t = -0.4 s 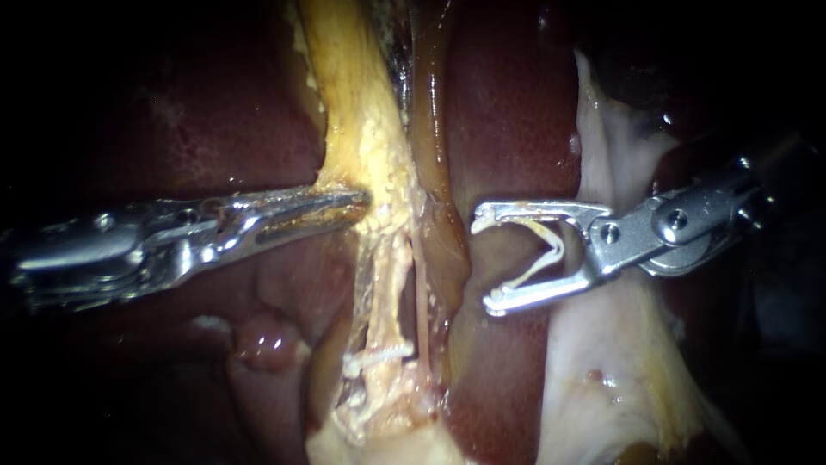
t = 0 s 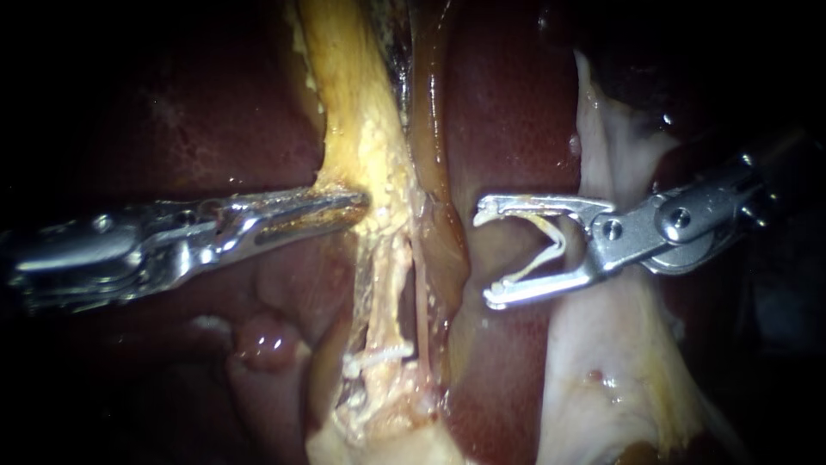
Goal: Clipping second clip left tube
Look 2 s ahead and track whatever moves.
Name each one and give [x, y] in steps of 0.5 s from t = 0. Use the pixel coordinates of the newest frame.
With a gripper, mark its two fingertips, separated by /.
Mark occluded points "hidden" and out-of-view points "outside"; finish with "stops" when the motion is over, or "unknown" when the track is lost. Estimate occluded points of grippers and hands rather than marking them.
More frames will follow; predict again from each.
white surgical clip: [528, 248] [488, 300] [423, 320] [396, 338] [368, 359]
yellow gallbladder tissue: [357, 119] [324, 120] [301, 124] stops
left gripper: [368, 199]/[364, 213] [332, 207]/[328, 222] [301, 214]/[297, 232] stops
right gripper: [478, 211]/[489, 300] [439, 267]/[449, 350] [382, 293]/[390, 367] [364, 310]/[363, 386] [346, 328]/[330, 408]

